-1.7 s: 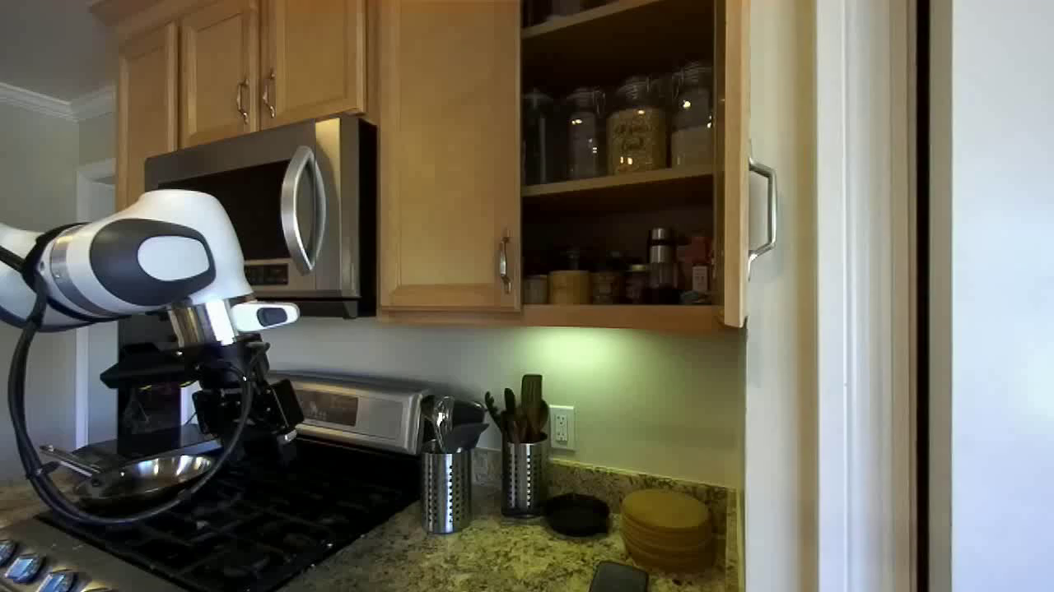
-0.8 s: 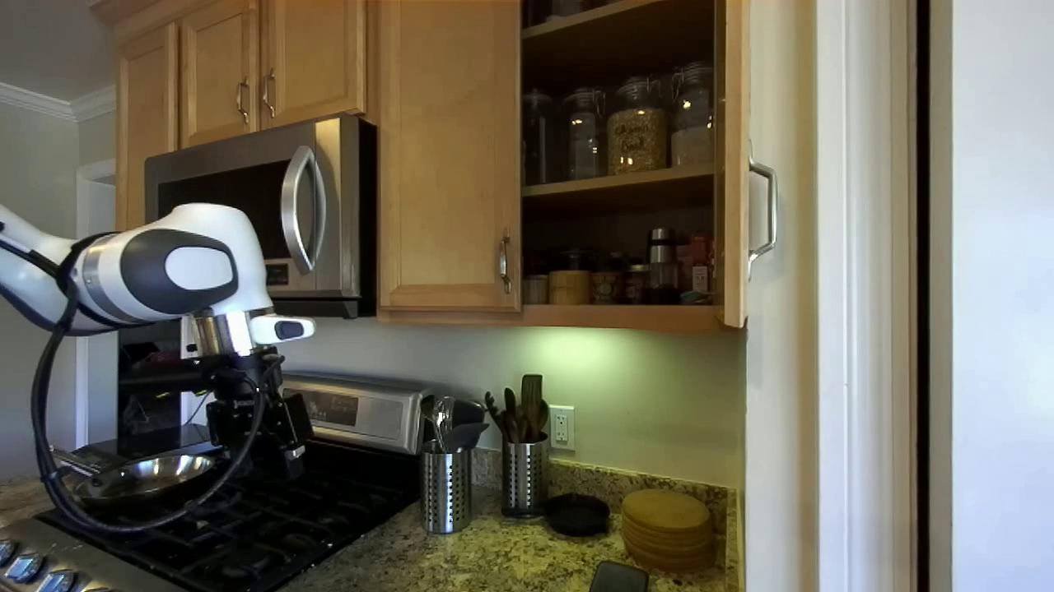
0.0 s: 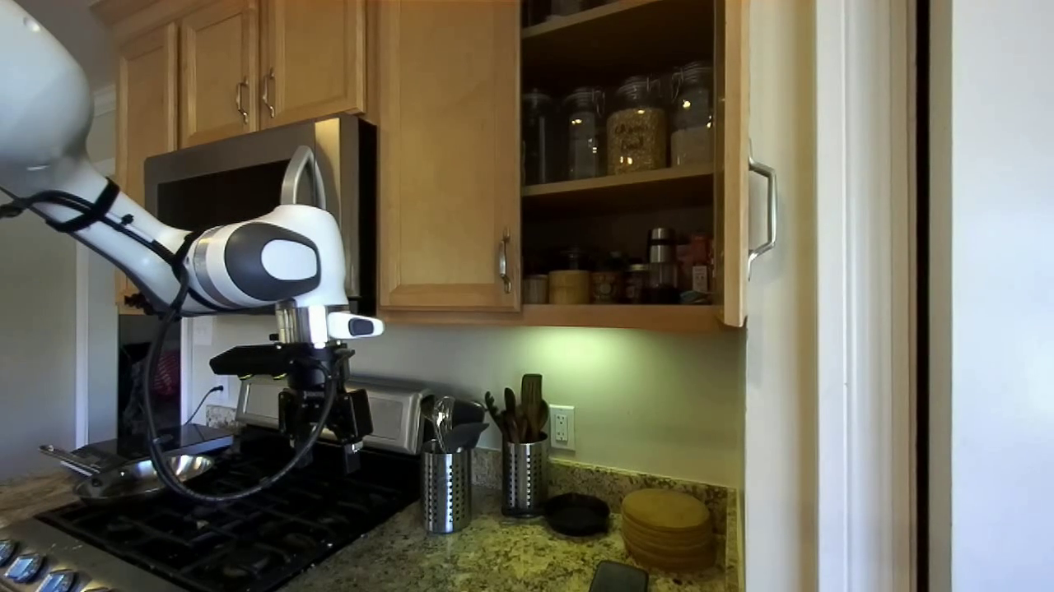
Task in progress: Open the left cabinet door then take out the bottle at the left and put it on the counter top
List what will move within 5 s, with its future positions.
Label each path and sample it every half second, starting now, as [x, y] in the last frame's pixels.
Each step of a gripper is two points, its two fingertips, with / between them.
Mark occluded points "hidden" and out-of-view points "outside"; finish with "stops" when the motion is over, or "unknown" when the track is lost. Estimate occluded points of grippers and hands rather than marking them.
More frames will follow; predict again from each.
gripper: [353, 470]/[309, 465] [354, 470]/[310, 465] [392, 449]/[351, 444] [451, 396]/[410, 394] [488, 332]/[446, 335] [490, 324]/[449, 327] [516, 280]/[475, 282] [538, 257]/[495, 256] [547, 250]/[503, 250] [528, 256]/[484, 253] [521, 258]/[477, 256]

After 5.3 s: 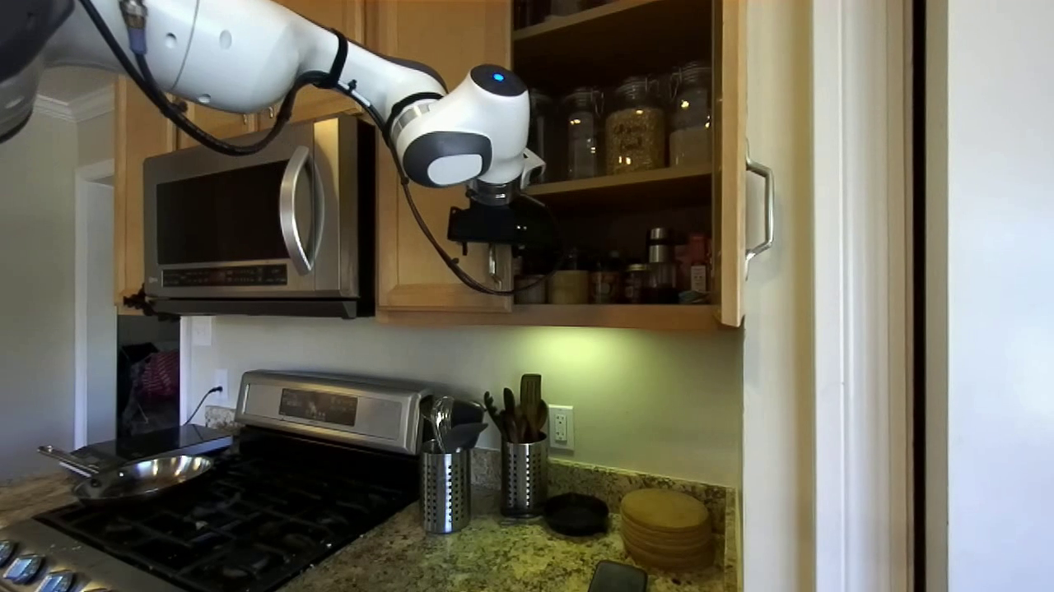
light wooden cabinet door: [443, 155] [427, 155] [401, 155] [344, 155] [294, 155] [301, 155] stops
gripper: [515, 257]/[469, 254] [479, 253]/[430, 252] [436, 250]/[383, 249] [325, 238]/[261, 230] [259, 249]/[196, 241] [279, 262]/[220, 256] [287, 261]/[228, 255] [285, 222]/[226, 219] [277, 205]/[223, 205] [286, 211]/[240, 214] [300, 217]/[260, 224]

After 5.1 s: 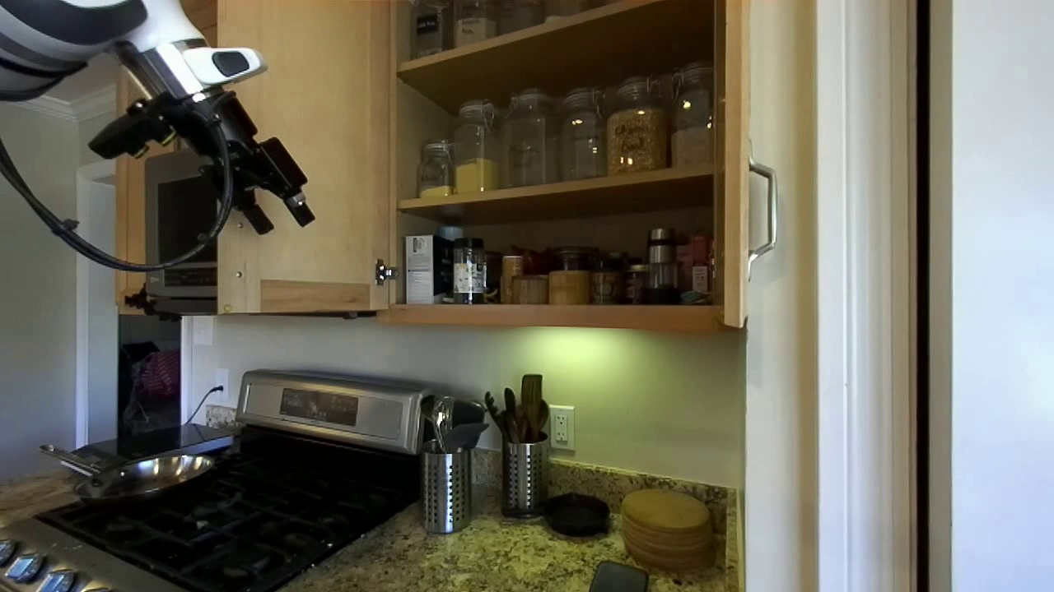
gripper: [308, 221]/[270, 229] [351, 267]/[315, 275] [400, 296]/[363, 301] [400, 294]/[364, 299] [418, 292]/[382, 295] [441, 276]/[404, 280] [457, 275]/[421, 278] [470, 274]/[435, 277] [479, 281]/[444, 284] [483, 282]/[449, 285] [481, 287]/[457, 289]

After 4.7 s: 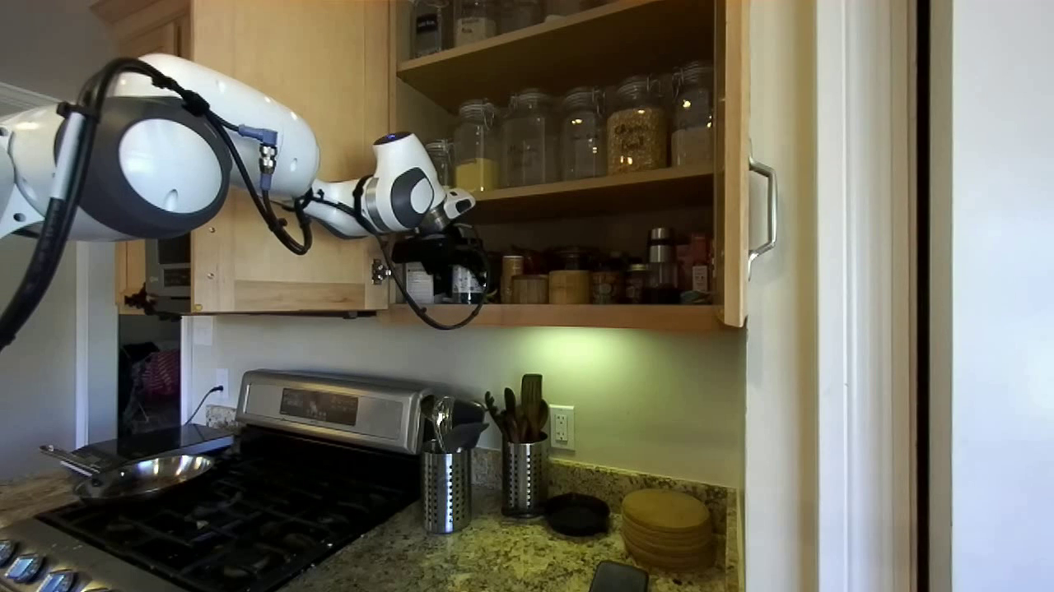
spice bottle with black cap and white label: [468, 271] [468, 271] [462, 266] [441, 255] [421, 282] [401, 317] [400, 333] [403, 344] [407, 355] [409, 368] [413, 388]
gripper: [483, 283]/[451, 286] [481, 287]/[458, 289] [476, 279]/[453, 281] [458, 261]/[434, 264] [435, 289]/[412, 291] [411, 335]/[393, 334] [405, 360]/[390, 355] [415, 374]/[400, 368] [415, 373]/[400, 368] [415, 386]/[399, 380] [425, 403]/[406, 399]

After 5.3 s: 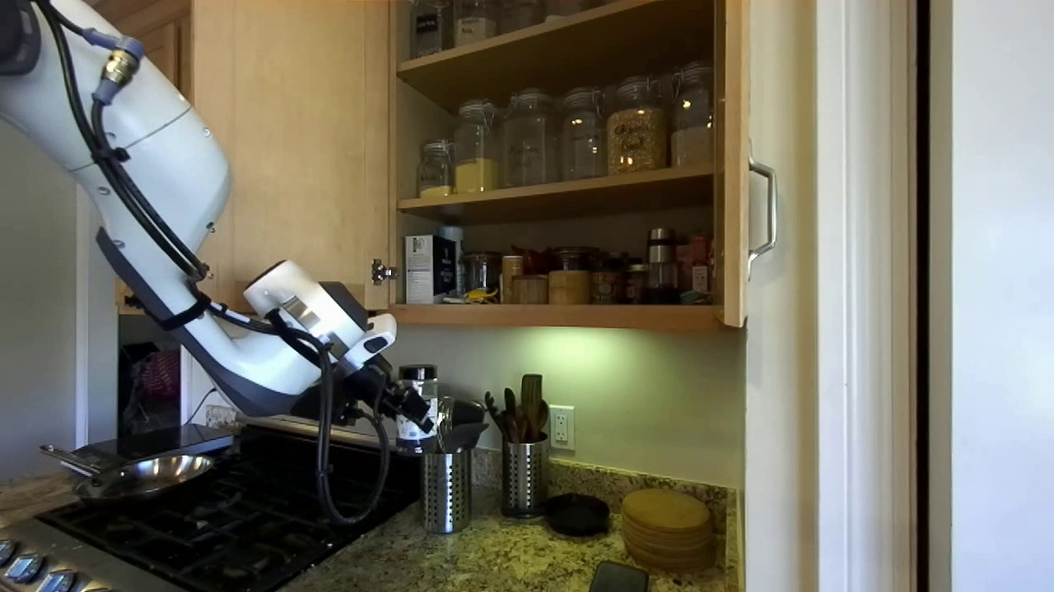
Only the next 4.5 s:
spice bottle with black cap and white label: [417, 409] [418, 448] [420, 479] [416, 510] [410, 532] [408, 542] stops
gripper: [428, 428]/[408, 425] [426, 469]/[406, 463] [431, 495]/[414, 485] [421, 533]/[406, 520] [415, 558]/[400, 545] [416, 561]/[397, 544] [419, 534]/[398, 516] [397, 521]/[372, 501] [352, 531]/[323, 509] [318, 523]/[287, 504]

